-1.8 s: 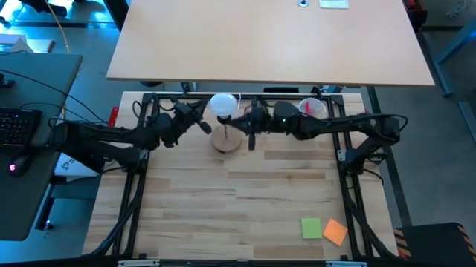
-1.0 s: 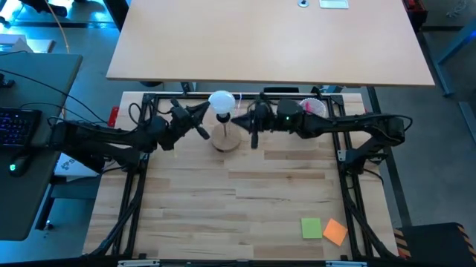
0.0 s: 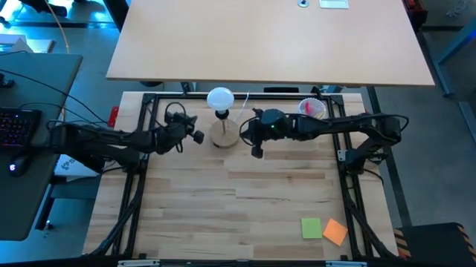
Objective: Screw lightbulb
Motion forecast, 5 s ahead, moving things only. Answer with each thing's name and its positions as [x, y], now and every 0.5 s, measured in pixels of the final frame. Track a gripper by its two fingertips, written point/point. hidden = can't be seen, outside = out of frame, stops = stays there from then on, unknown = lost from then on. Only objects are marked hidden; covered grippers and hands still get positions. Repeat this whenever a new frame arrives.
white lightbulb: [221, 99] [221, 99] [236, 104] [242, 113] [241, 113] [240, 117] [238, 129] [237, 131] [237, 131] [237, 131] [236, 127]
lamp stand with round wooden base: [224, 131] [224, 131] [236, 136] [242, 143] [241, 145] [240, 149] [238, 159] stops
robot's left gripper: [196, 117]/[196, 117] [212, 124]/[213, 126] [233, 129]/[236, 135] [239, 138]/[241, 145] [244, 134]/[246, 141] [243, 145]/[244, 146] [239, 153]/[240, 156] [216, 146]/[218, 151] [216, 135]/[217, 138] [219, 126]/[219, 126] [223, 133]/[223, 133]
robot's right gripper: [240, 135]/[240, 135] [237, 134]/[237, 133] [239, 136]/[239, 135] [244, 136]/[244, 135] [253, 139]/[253, 138] [255, 143]/[255, 142] [255, 145]/[255, 144] [264, 143]/[264, 142] [267, 147]/[267, 146] [255, 142]/[255, 142] [249, 121]/[249, 121]

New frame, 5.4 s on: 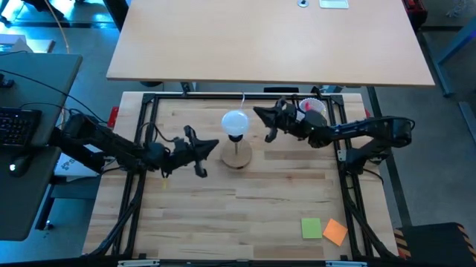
white lightbulb: [235, 123] [235, 123] [236, 120] [236, 120] [235, 119] [234, 116] [234, 116] [238, 117] [235, 115] [235, 112] [227, 106]
lamp stand with round wooden base: [236, 152] [236, 152] [237, 150] [237, 150] [236, 149] [236, 146] [236, 146] [237, 146] [236, 145] [235, 143] [229, 137]
robot's left gripper: [219, 140]/[219, 140] [217, 115]/[217, 115] [221, 123]/[221, 123] [219, 130]/[219, 130] [218, 107]/[218, 107] [224, 135]/[224, 135] [215, 110]/[215, 110] [229, 119]/[229, 119] [224, 123]/[224, 123] [225, 107]/[225, 107] [229, 129]/[229, 129]
robot's right gripper: [254, 108]/[254, 108] [254, 129]/[254, 129] [250, 118]/[250, 118] [256, 107]/[256, 107] [247, 137]/[247, 137] [246, 111]/[246, 111] [253, 114]/[253, 114] [251, 110]/[251, 110] [257, 108]/[257, 108] [246, 122]/[246, 122] [252, 103]/[252, 103]

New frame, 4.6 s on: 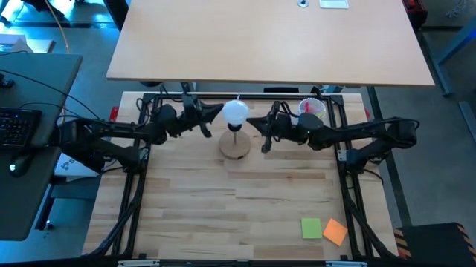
white lightbulb: [235, 112] [226, 105] [218, 99] [219, 98] [218, 97] [219, 96] [219, 99] [223, 101] [223, 101] [226, 101] [228, 100]
lamp stand with round wooden base: [235, 142] [228, 136] [222, 131] [222, 131] [222, 130] [223, 130] [224, 131] [226, 133] [226, 134] [229, 133] [231, 133]
robot's left gripper: [226, 110]/[226, 110] [229, 130]/[229, 130] [217, 124]/[217, 124] [207, 90]/[207, 90] [215, 101]/[215, 101] [197, 95]/[197, 95] [211, 92]/[211, 92] [216, 106]/[216, 106] [207, 99]/[207, 99] [218, 108]/[218, 108] [208, 102]/[208, 102]
robot's right gripper: [247, 116]/[247, 116] [251, 104]/[251, 104] [249, 117]/[249, 117] [234, 113]/[234, 113] [229, 94]/[229, 94] [231, 92]/[231, 92] [230, 96]/[230, 96] [235, 86]/[235, 86] [240, 102]/[240, 102] [238, 92]/[238, 92] [242, 93]/[242, 93]

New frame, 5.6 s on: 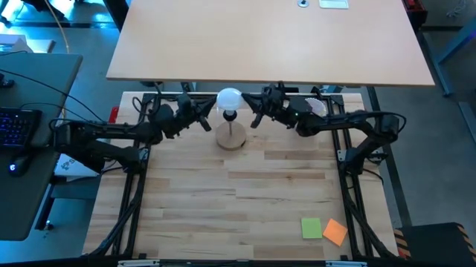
robot's left gripper: [218, 100]/[218, 100] [217, 108]/[217, 108] [214, 94]/[214, 94] [221, 109]/[221, 109] [212, 101]/[212, 101] [219, 102]/[219, 102] [217, 108]/[217, 108] [215, 90]/[215, 90] [224, 104]/[224, 104] [216, 100]/[216, 100] [221, 102]/[221, 102]
robot's right gripper: [240, 96]/[240, 96] [249, 86]/[249, 86] [244, 106]/[244, 106] [244, 94]/[244, 94] [245, 97]/[245, 97] [243, 99]/[243, 99] [248, 89]/[248, 89] [244, 100]/[244, 100] [248, 91]/[248, 91] [256, 90]/[256, 90] [248, 92]/[248, 92]

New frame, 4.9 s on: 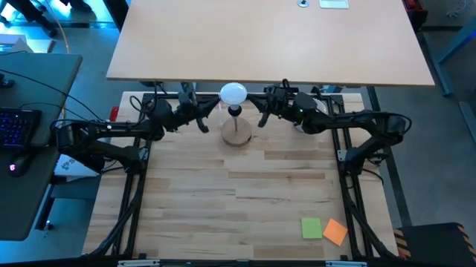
robot's left gripper: [220, 99]/[220, 99] [220, 108]/[220, 108] [214, 88]/[214, 88] [225, 103]/[225, 103] [222, 90]/[222, 90] [230, 105]/[230, 105] [219, 94]/[219, 94] [227, 102]/[227, 102] [223, 101]/[223, 101] [225, 96]/[225, 96] [226, 106]/[226, 106]
robot's right gripper: [247, 95]/[247, 95] [256, 82]/[256, 82] [249, 97]/[249, 97] [252, 90]/[252, 90] [250, 96]/[250, 96] [252, 88]/[252, 88] [250, 96]/[250, 96] [249, 89]/[249, 89] [252, 87]/[252, 87] [250, 91]/[250, 91] [256, 82]/[256, 82]

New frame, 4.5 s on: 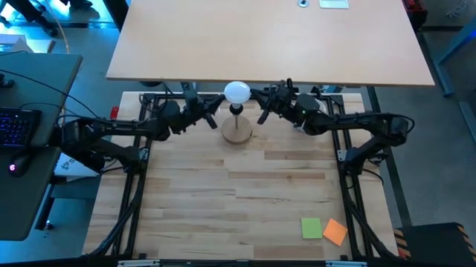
robot's left gripper: [225, 96]/[225, 96] [226, 106]/[226, 106] [214, 91]/[214, 91] [223, 94]/[223, 94] [228, 111]/[228, 111] [216, 88]/[216, 88] [226, 99]/[226, 99] [226, 105]/[226, 105] [216, 85]/[216, 85] [225, 100]/[225, 100] [216, 93]/[216, 93]
robot's right gripper: [250, 91]/[250, 91] [256, 82]/[256, 82] [259, 95]/[259, 95] [248, 93]/[248, 93] [256, 81]/[256, 81] [251, 95]/[251, 95] [248, 88]/[248, 88] [256, 81]/[256, 81] [250, 92]/[250, 92] [243, 83]/[243, 83] [252, 87]/[252, 87]

